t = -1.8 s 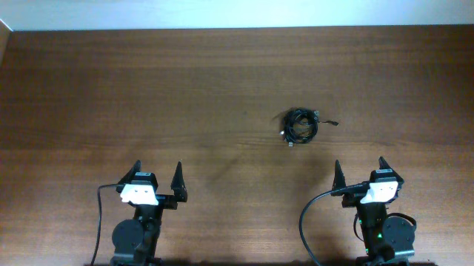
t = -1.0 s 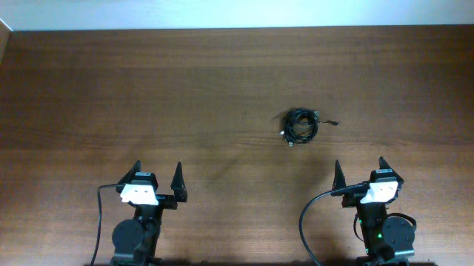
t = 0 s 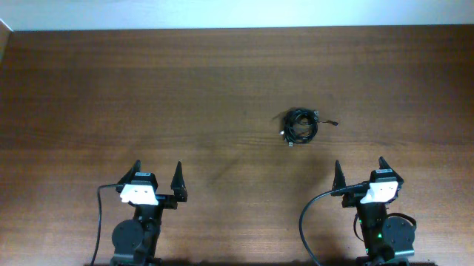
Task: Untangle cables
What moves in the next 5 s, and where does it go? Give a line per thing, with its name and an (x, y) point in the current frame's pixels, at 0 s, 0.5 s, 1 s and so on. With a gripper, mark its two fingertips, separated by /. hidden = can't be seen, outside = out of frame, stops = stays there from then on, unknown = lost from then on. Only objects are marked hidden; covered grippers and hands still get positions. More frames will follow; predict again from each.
thick black USB cable: (300, 126) (300, 126) (300, 126) (300, 126) (300, 126) (300, 126) (300, 126) (300, 126) (297, 133) (262, 142) (254, 144)
thin black cable: (304, 125) (304, 125) (304, 125) (304, 125) (304, 125) (304, 125) (304, 125) (304, 125) (301, 134) (266, 144) (258, 147)
robot's left gripper: (139, 161)/(178, 162) (127, 157)/(170, 159) (122, 164)/(166, 166) (133, 164)/(175, 169) (202, 88)/(225, 91) (255, 121)/(277, 122) (250, 112)/(276, 112) (255, 110)/(278, 109) (288, 126)/(291, 126) (241, 129)/(253, 136) (241, 134)/(242, 135)

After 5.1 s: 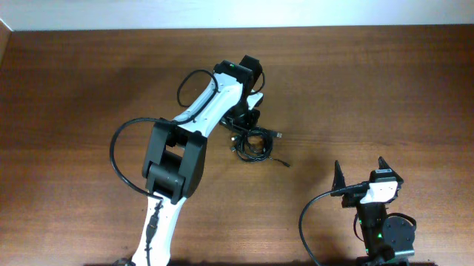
thick black USB cable: (254, 144) (258, 145) (261, 145) (261, 145) (261, 145) (271, 150) (273, 155) (273, 160) (275, 162) (285, 155) (295, 151)
thin black cable: (258, 147) (261, 148) (264, 149) (264, 149) (264, 149) (272, 155) (273, 160) (273, 165) (274, 167) (284, 159) (291, 153)
robot's left gripper: (241, 132)/(243, 133) (244, 128)/(249, 130) (249, 128)/(256, 131) (255, 128)/(255, 128) (255, 127)/(255, 127) (268, 134)/(268, 134) (267, 129)/(280, 139) (271, 141)/(272, 142) (276, 141)/(286, 152) (275, 157)/(275, 157) (301, 137)/(301, 137)
robot's right gripper: (338, 162)/(378, 158) (338, 162)/(378, 158) (338, 162)/(378, 158) (338, 162)/(378, 158) (338, 162)/(378, 158) (329, 164)/(367, 154) (316, 155)/(349, 143) (304, 165)/(325, 170) (329, 156)/(337, 161) (328, 157)/(336, 163) (316, 146)/(320, 149)

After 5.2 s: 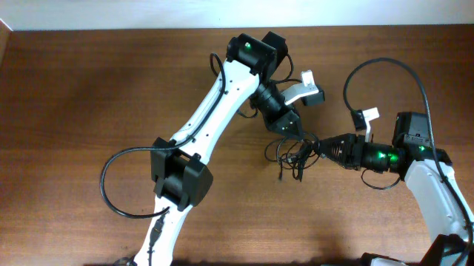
thick black USB cable: (297, 154) (296, 151) (305, 168) (305, 168) (305, 168) (305, 168) (305, 168) (306, 155) (306, 141) (300, 166) (297, 182)
thin black cable: (292, 154) (294, 146) (310, 166) (310, 166) (310, 166) (310, 166) (310, 166) (314, 147) (316, 125) (306, 141) (306, 133)
robot's left gripper: (304, 137)/(304, 137) (307, 124)/(308, 125) (290, 119)/(297, 124) (295, 141)/(311, 150) (295, 147)/(302, 151) (298, 150)/(306, 155) (298, 149)/(307, 154) (255, 141)/(255, 141) (244, 100)/(264, 108) (267, 131)/(286, 142) (281, 153)/(294, 158)
robot's right gripper: (316, 145)/(318, 148) (314, 139)/(312, 138) (313, 128)/(315, 135) (337, 155)/(348, 169) (320, 159)/(335, 169) (322, 158)/(334, 166) (323, 164)/(330, 169) (356, 145)/(356, 145) (327, 104)/(327, 104) (310, 112)/(310, 112) (303, 71)/(303, 70)

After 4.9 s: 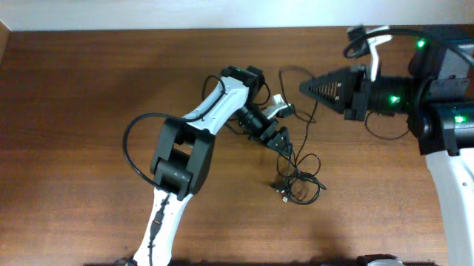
thick black USB cable: (298, 183) (295, 177) (267, 158) (267, 160) (268, 161) (268, 161) (267, 163) (266, 165) (262, 164) (245, 151) (227, 138)
thin black cable: (303, 139) (318, 110) (311, 135) (322, 144) (333, 154) (319, 152) (314, 152) (314, 154) (311, 154) (296, 150) (281, 145)
robot's left gripper: (275, 147)/(291, 153) (286, 171)/(287, 172) (226, 105)/(251, 108) (237, 140)/(261, 142) (210, 144)/(238, 144) (232, 150)/(264, 153) (229, 142)/(265, 147) (241, 169)/(261, 173) (231, 159)/(231, 159) (180, 131)/(180, 131) (196, 137)/(196, 137)
robot's right gripper: (302, 89)/(302, 89) (336, 44)/(336, 44) (350, 92)/(350, 92) (370, 127)/(371, 127) (415, 144)/(415, 144) (362, 140)/(382, 154) (303, 135)/(318, 144) (302, 143)/(306, 145) (319, 139)/(319, 139) (344, 126)/(354, 130) (272, 126)/(284, 133)

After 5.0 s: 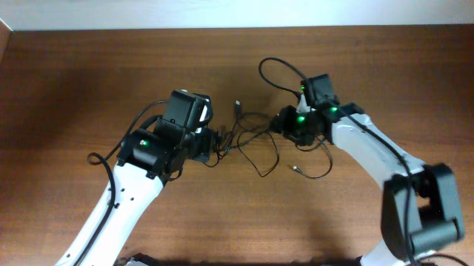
thick black USB cable: (227, 138) (237, 139) (243, 137) (216, 146) (196, 144) (201, 150) (201, 150) (201, 150) (207, 152) (213, 153) (216, 154)
thin black cable: (281, 145) (292, 146) (315, 143) (330, 146) (304, 145) stops
robot's left gripper: (196, 137)/(196, 137) (198, 139)/(198, 139) (179, 141)/(179, 141) (128, 147)/(128, 147) (104, 154)/(104, 154) (117, 158)/(152, 140) (184, 145)/(186, 145) (187, 137)/(202, 136) (203, 140)/(205, 140) (216, 146)/(218, 146) (221, 148)/(223, 148)
robot's right gripper: (272, 126)/(284, 133) (277, 126)/(277, 126) (356, 125)/(356, 125) (403, 122)/(403, 122) (386, 123)/(392, 126) (309, 131)/(333, 135) (306, 131)/(323, 134) (271, 127)/(292, 128) (258, 132)/(277, 133) (239, 133)/(254, 134) (238, 132)/(248, 133)

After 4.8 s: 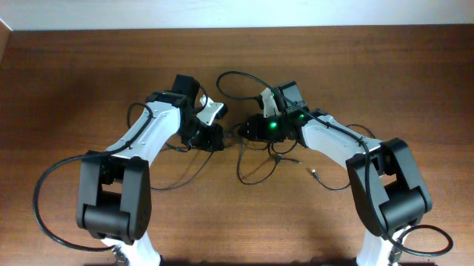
thick black USB cable: (216, 154) (216, 154) (218, 154) (218, 154) (221, 153) (223, 151) (225, 148) (225, 148) (225, 148) (225, 149) (226, 164)
thin black cable: (307, 146) (308, 144) (325, 140) (319, 148) (317, 152) (316, 152) (315, 150) (315, 150) (315, 150) (315, 149) (317, 152)
robot's left gripper: (221, 148)/(223, 148) (221, 148)/(223, 148) (214, 148)/(216, 148) (215, 144)/(219, 145) (237, 140)/(243, 143) (230, 132)/(241, 137) (221, 126)/(236, 133) (226, 129)/(229, 130) (225, 126)/(232, 129) (231, 130)/(231, 130) (244, 145)/(244, 145)
robot's right gripper: (239, 133)/(249, 134) (243, 133)/(243, 133) (327, 97)/(327, 97) (335, 152)/(335, 152) (331, 170)/(332, 170) (330, 170)/(332, 171) (308, 170)/(334, 181) (295, 140)/(324, 149) (291, 140)/(319, 150) (289, 142)/(316, 151) (284, 137)/(294, 146)

